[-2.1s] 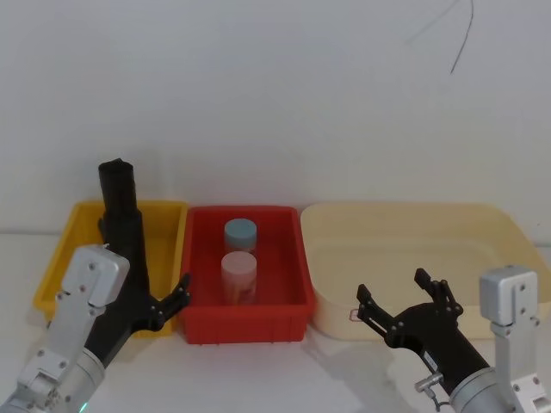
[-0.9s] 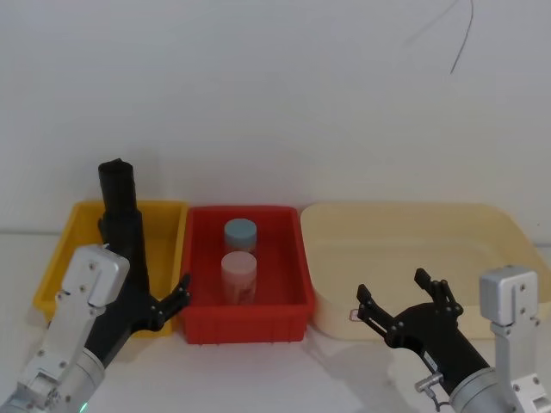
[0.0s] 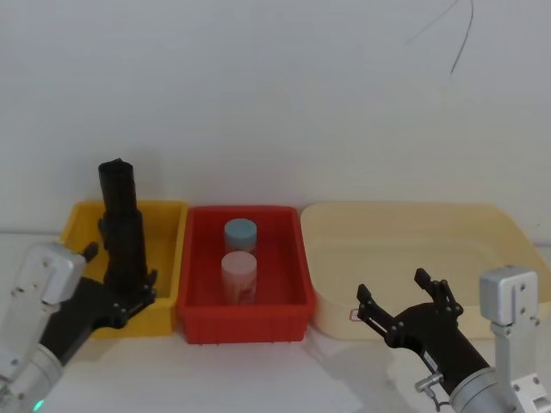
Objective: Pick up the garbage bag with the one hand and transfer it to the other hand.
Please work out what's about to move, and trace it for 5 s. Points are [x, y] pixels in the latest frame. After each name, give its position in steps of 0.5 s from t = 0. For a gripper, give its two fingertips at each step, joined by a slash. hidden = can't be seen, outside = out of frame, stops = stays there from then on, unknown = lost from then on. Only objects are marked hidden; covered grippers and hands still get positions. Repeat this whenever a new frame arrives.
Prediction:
black garbage bag roll: [125, 257] [125, 257] [125, 257] [125, 257] [125, 257] [122, 255] [121, 250] [123, 190] [158, 167] [197, 179] [232, 199]
robot's left gripper: [96, 244]/[152, 273] [72, 241]/[126, 271] [83, 235]/[133, 266] [92, 229]/[140, 257] [102, 217]/[149, 244] [115, 217]/[145, 234] [118, 210]/[143, 225] [121, 147]/[143, 161] [157, 116]/[176, 129] [212, 145]/[230, 158] [249, 166]/[268, 180]
robot's right gripper: [362, 290]/[417, 273] [362, 290]/[417, 273] [362, 290]/[417, 273] [362, 290]/[417, 273] [362, 290]/[417, 273] [362, 290]/[417, 273] [360, 291]/[414, 274] [351, 281]/[401, 255] [325, 302]/[368, 264] [314, 317]/[356, 276] [307, 312]/[353, 273]

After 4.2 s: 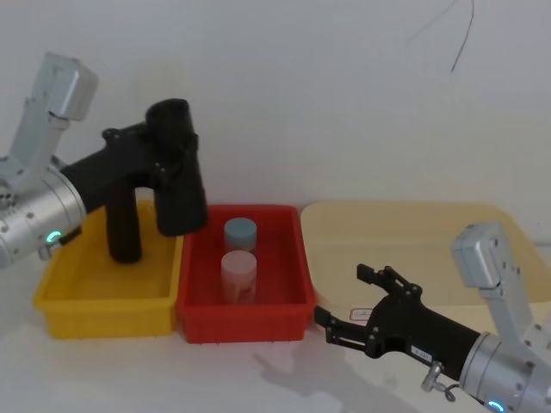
black garbage bag roll: [176, 167] [211, 187] [245, 206] [280, 226] [295, 236] [301, 240] [302, 241] [297, 233] [285, 220] [279, 211] [285, 202]
robot's left gripper: [179, 126]/[198, 139] [229, 155]/[247, 169] [261, 171]/[279, 185] [283, 182]/[302, 196] [301, 192]/[319, 206] [307, 195]/[326, 209] [309, 196]/[328, 210] [298, 192]/[318, 206] [261, 176]/[280, 187] [232, 159]/[273, 181] [224, 156]/[274, 182]
robot's right gripper: [317, 313]/[358, 272] [315, 315]/[358, 275] [299, 310]/[345, 271] [279, 300]/[325, 262] [266, 290]/[312, 252] [263, 280]/[299, 251] [268, 273]/[292, 255] [282, 269]/[306, 250] [294, 255]/[318, 237] [286, 253]/[309, 235] [286, 248]/[309, 231]

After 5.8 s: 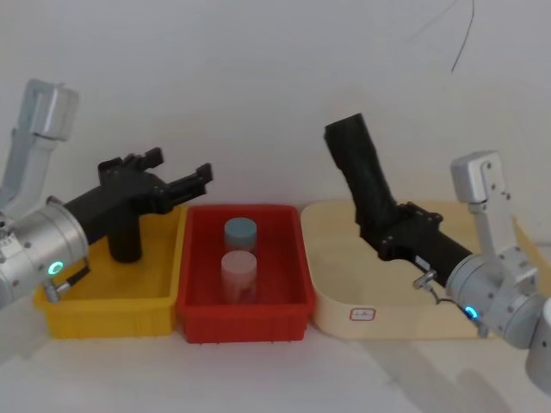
black garbage bag roll: [362, 176] [382, 272] [374, 272] stops
robot's left gripper: [158, 152]/[206, 169] [115, 162]/[164, 176] [101, 165]/[150, 178] [97, 166]/[147, 179] stops
robot's right gripper: [362, 213]/[386, 202] [388, 208]/[424, 194] [391, 210]/[439, 190] [349, 226]/[391, 202] [294, 239]/[331, 211] [265, 257]/[299, 226] [247, 269]/[280, 237] [231, 273]/[264, 241] [231, 275]/[264, 246] [226, 281]/[258, 252] [225, 280]/[249, 259]

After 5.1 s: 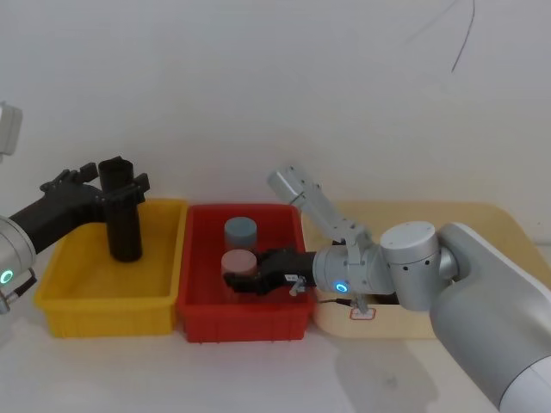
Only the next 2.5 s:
pink-lidded toothpick jar: [239, 278] [247, 260] [295, 182] [305, 211] [314, 240] [322, 262]
robot's right gripper: [227, 279]/[248, 260] [237, 254]/[259, 237] [290, 170]/[315, 159] [354, 132]/[394, 123] [364, 128]/[408, 118] [336, 191]/[383, 171]

